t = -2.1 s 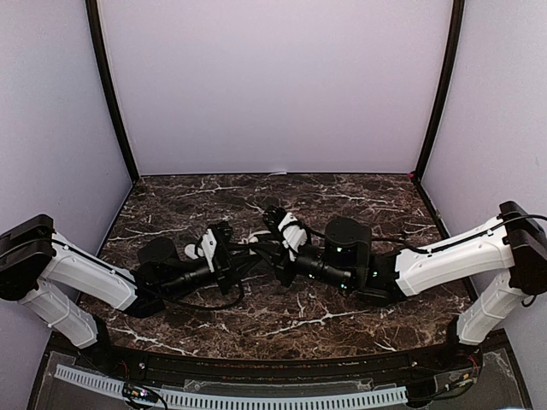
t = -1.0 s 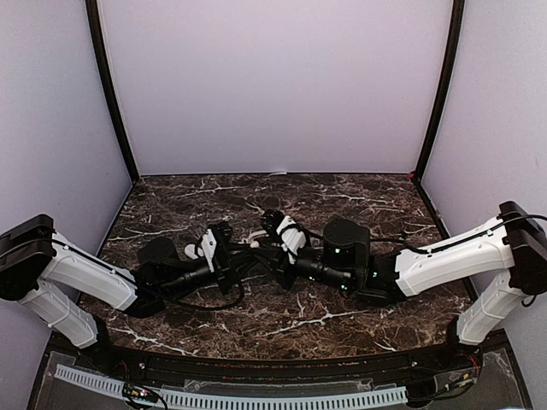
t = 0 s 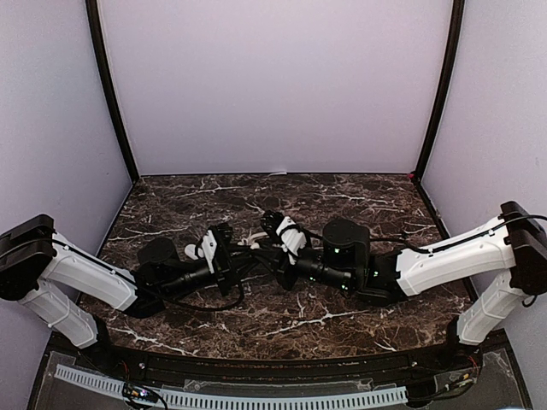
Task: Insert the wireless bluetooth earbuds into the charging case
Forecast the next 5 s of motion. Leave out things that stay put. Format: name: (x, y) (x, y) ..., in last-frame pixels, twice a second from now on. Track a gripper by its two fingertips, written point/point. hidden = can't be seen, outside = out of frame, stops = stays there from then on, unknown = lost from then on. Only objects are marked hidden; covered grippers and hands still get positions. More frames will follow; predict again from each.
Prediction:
beige charging case with open lid: (260, 242) (259, 245) (259, 247) (259, 251) (259, 255) (259, 258) (258, 259) (242, 251) (236, 256) (232, 262) (232, 262)
beige earbud: (256, 246) (255, 249) (255, 251) (254, 254) (254, 257) (262, 271) (284, 298) (288, 303) stops
robot's left gripper: (256, 249)/(260, 257) (256, 252)/(260, 259) (256, 255)/(260, 263) (255, 258)/(259, 266) (257, 263)/(260, 271) (257, 266)/(259, 275) (255, 265)/(259, 273) (237, 255)/(241, 262) (229, 266)/(233, 273) stops
robot's right gripper: (250, 252)/(256, 244) (250, 255)/(255, 247) (250, 256)/(255, 248) (249, 258)/(253, 251) (249, 262)/(254, 256) (252, 263)/(256, 257) (254, 260)/(257, 256) (281, 254)/(288, 248) (309, 293)/(319, 290) (314, 323)/(324, 315) (306, 317)/(311, 308)

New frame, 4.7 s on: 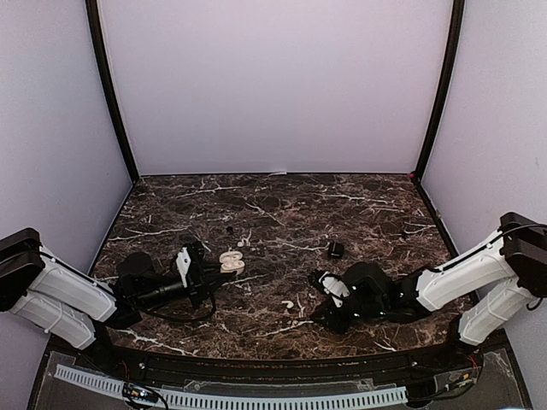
beige charging case with open lid: (232, 262) (232, 262) (232, 262) (232, 263) (233, 265) (234, 266) (236, 270) (240, 277) (245, 286) (256, 294) (259, 299)
beige earbud: (288, 303) (288, 303) (288, 303) (289, 303) (291, 300) (296, 294) (300, 287) (301, 281) (299, 278) hidden hidden
robot's left gripper: (227, 267)/(230, 274) (227, 267)/(230, 275) (227, 267)/(230, 275) (227, 268)/(231, 275) (228, 270)/(232, 277) (229, 271)/(232, 278) (229, 271)/(232, 278) (234, 278)/(236, 285) (239, 287)/(240, 296) (253, 294)/(252, 303) (256, 302)/(254, 311)
robot's right gripper: (311, 317)/(317, 310) (298, 314)/(303, 304) (288, 309)/(292, 301) (286, 306)/(289, 302) (291, 307)/(293, 303) (295, 299)/(297, 294) (299, 293)/(301, 288) (300, 288)/(302, 283) (293, 287)/(294, 281) (279, 296)/(280, 290) (277, 310)/(277, 303)

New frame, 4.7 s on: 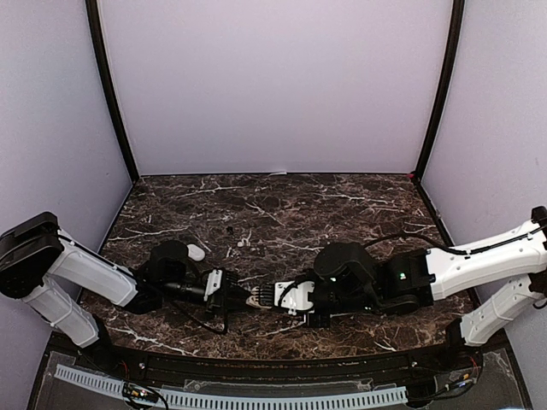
robot's left gripper: (255, 298)/(254, 307) (256, 303)/(254, 312) (255, 304)/(253, 313) (252, 303)/(251, 312) (249, 302)/(247, 311) (247, 301)/(246, 310) (247, 302)/(246, 311) (245, 305)/(244, 314) (247, 301)/(246, 310) (248, 301)/(247, 310) (251, 297)/(250, 306)
robot's right gripper: (276, 306)/(277, 299) (277, 310)/(277, 303) (291, 309)/(291, 303) (291, 300)/(292, 294) (293, 289)/(295, 282) (294, 300)/(294, 294) (292, 305)/(291, 299) (265, 296)/(265, 290) (267, 310)/(266, 303) (268, 312)/(268, 306) (265, 307)/(265, 301)

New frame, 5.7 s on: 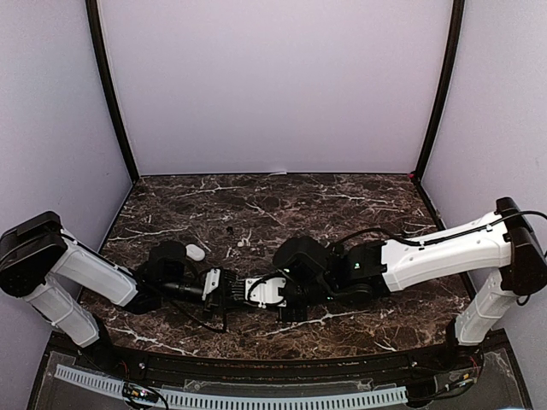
beige charging case with open lid: (254, 296) (254, 296) (254, 296) (254, 297) (255, 297) (255, 298) (255, 299) (258, 298) (262, 297) (265, 281) (265, 278)
beige earbud: hidden hidden hidden hidden hidden hidden hidden hidden (257, 296) (260, 281) (260, 278)
robot's left gripper: (252, 298)/(251, 306) (252, 298)/(251, 307) (253, 298)/(252, 306) (253, 299)/(252, 307) (255, 300)/(254, 309) (255, 304)/(253, 313) (255, 304)/(253, 313) (256, 306)/(254, 314) (257, 302)/(255, 311) (260, 282)/(260, 291) (261, 279)/(261, 287)
robot's right gripper: (261, 304)/(261, 298) (259, 304)/(259, 298) (256, 302)/(256, 296) (256, 303)/(256, 296) (253, 306)/(253, 297) (252, 311)/(251, 298) (253, 313)/(251, 297) (258, 315)/(255, 293) (258, 300)/(258, 277) (269, 281)/(272, 275) (266, 284)/(272, 275)

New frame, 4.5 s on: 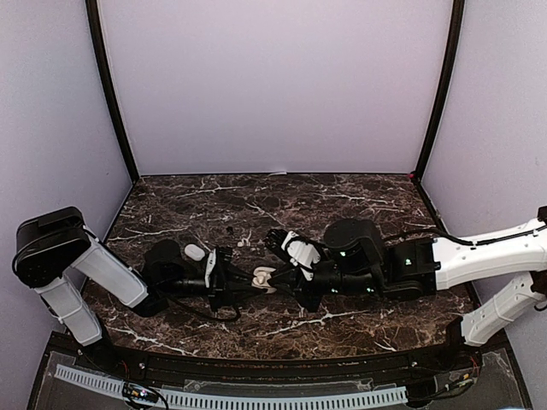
beige charging case with open lid: (265, 279) (265, 278) (264, 281) (262, 294) (261, 304) (261, 303) (263, 298) (265, 297) (264, 300) (263, 303) (262, 305)
beige earbud: (260, 279) (260, 278) (259, 282) (257, 295) (255, 306) (255, 305) (257, 299) (259, 297) (259, 302) (258, 305) (257, 306)
robot's left gripper: (260, 282)/(260, 290) (261, 279)/(261, 287) (261, 283)/(261, 292) (258, 298)/(256, 307) (255, 305)/(253, 314) (255, 305)/(253, 314) (253, 292)/(251, 301) (260, 298)/(257, 306) (258, 307)/(255, 315) stops
robot's right gripper: (269, 281)/(272, 276) (266, 284)/(272, 275) (269, 284)/(274, 273) (283, 309)/(281, 292) (285, 315)/(280, 300) (287, 309)/(283, 286) (306, 310)/(308, 286) (283, 314)/(277, 295) (277, 311)/(269, 296) (268, 311)/(260, 299) (263, 310)/(256, 300)

